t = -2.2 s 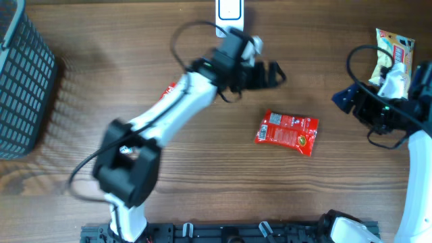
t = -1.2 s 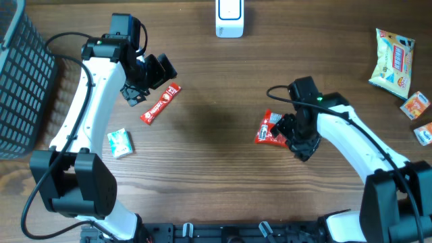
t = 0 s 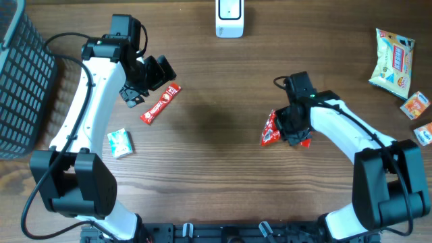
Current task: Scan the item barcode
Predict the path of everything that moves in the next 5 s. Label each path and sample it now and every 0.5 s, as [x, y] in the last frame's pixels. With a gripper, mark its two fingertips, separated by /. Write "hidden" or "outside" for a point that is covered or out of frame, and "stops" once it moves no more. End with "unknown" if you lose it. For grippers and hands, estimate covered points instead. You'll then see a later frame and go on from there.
red snack bag: [286, 130] [331, 115] [376, 100] [412, 90] [411, 100] [410, 106] stops
red Nescafe stick sachet: [161, 103] [161, 103] [161, 103] [161, 103] [161, 103] [161, 103] [161, 103] [161, 103] [162, 103] [168, 98] [194, 85]
robot's left gripper: [144, 98]/[172, 79] [144, 98]/[172, 79] [144, 99]/[172, 79] [144, 100]/[171, 81] [128, 108]/[157, 91] [126, 103]/[158, 98] [143, 111]/[173, 116] [147, 109]/[165, 113] [146, 109]/[163, 113] [162, 112]/[162, 112] [202, 97]/[204, 96]
robot's right gripper: [281, 131]/[283, 135] [338, 102]/[340, 104] [410, 90]/[410, 94] [414, 92]/[418, 108] [422, 60]/outside [351, 40]/[367, 62] [302, 45]/[325, 59] [301, 49]/[325, 62] [301, 49]/[325, 63] [303, 49]/[328, 63] [303, 55]/[328, 70]

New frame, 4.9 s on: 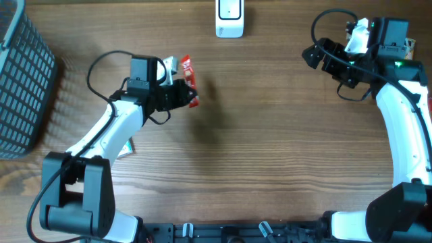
red Nescafe stick sachet: [190, 81] [212, 102] [225, 115] stops
robot's left gripper: [196, 94]/[197, 93] [218, 121]/[220, 118] [196, 113]/[206, 95] [153, 108]/[155, 84] [125, 131]/[132, 104] [120, 134]/[129, 106] stops
robot's right gripper: [303, 54]/[329, 69] [302, 57]/[327, 71] [289, 72]/[316, 82] [245, 97]/[273, 93] [218, 124]/[238, 113] [212, 118]/[242, 106] [211, 116]/[241, 104] [211, 116]/[241, 104] [211, 116]/[241, 104] [197, 107]/[227, 95] [189, 119]/[216, 107]

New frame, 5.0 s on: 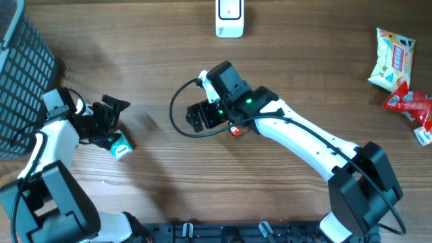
red Nescafe stick sachet: [225, 115] [223, 115] [223, 113] [224, 111] [225, 109] stops
robot's right gripper: [189, 119]/[216, 107] [220, 126]/[240, 111] [227, 121]/[234, 115] [223, 110]/[223, 110] [226, 90]/[226, 90] [233, 98]/[237, 103] [258, 101]/[269, 109] [227, 107]/[242, 107] [227, 117]/[239, 118] [226, 117]/[227, 117] [228, 108]/[232, 109]

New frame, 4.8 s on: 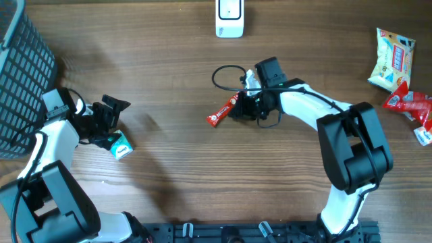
red Nescafe stick sachet: [227, 109] [227, 108] [227, 108] [227, 108] [230, 107] [235, 101] [235, 99] [225, 101] [218, 101] stops
robot's right gripper: [230, 114]/[231, 114] [230, 99]/[247, 97] [207, 118]/[221, 101] [207, 130]/[220, 112] [213, 123]/[226, 107] [221, 113]/[221, 113] [222, 115]/[222, 114] [217, 86]/[217, 86] [231, 72]/[233, 72] [213, 78]/[239, 89] [204, 89]/[222, 106]

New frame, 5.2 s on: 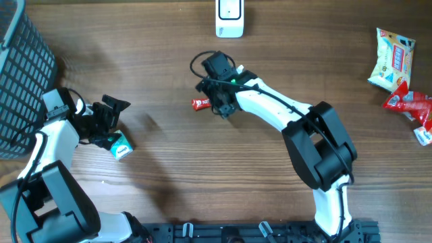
red Nescafe stick sachet: [217, 100] [217, 99] [217, 99] [225, 99] [227, 99] [227, 99] [229, 98] [232, 97] [211, 74] [233, 47] [234, 67]
robot's right gripper: [203, 90]/[219, 107] [210, 95]/[217, 104] [228, 94]/[233, 100] [240, 90]/[249, 99] [219, 94]/[232, 106] [212, 99]/[221, 110] [219, 105]/[220, 107] [222, 103]/[222, 104] [207, 85]/[208, 85] [234, 59]/[234, 60] [241, 68]/[241, 69]

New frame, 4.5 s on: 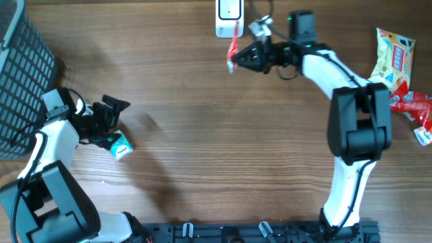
red Nescafe stick sachet: [233, 47] [234, 67] [230, 87] [211, 106] [211, 106] [211, 106] hidden hidden [213, 107] stops
robot's left gripper: [120, 134]/[129, 106] [120, 134]/[129, 106] [120, 134]/[129, 106] [120, 134]/[129, 106] [120, 134]/[129, 106] [127, 129]/[136, 103] [182, 115]/[207, 105] [206, 95]/[232, 112] [198, 106]/[217, 118] [199, 113]/[216, 123] [208, 117]/[209, 117]
robot's right gripper: [234, 59]/[234, 60] [241, 68]/[241, 69] [229, 95]/[229, 99] [222, 93]/[225, 106] [251, 65]/[261, 83] [304, 75]/[333, 90] [310, 75]/[340, 90] stops

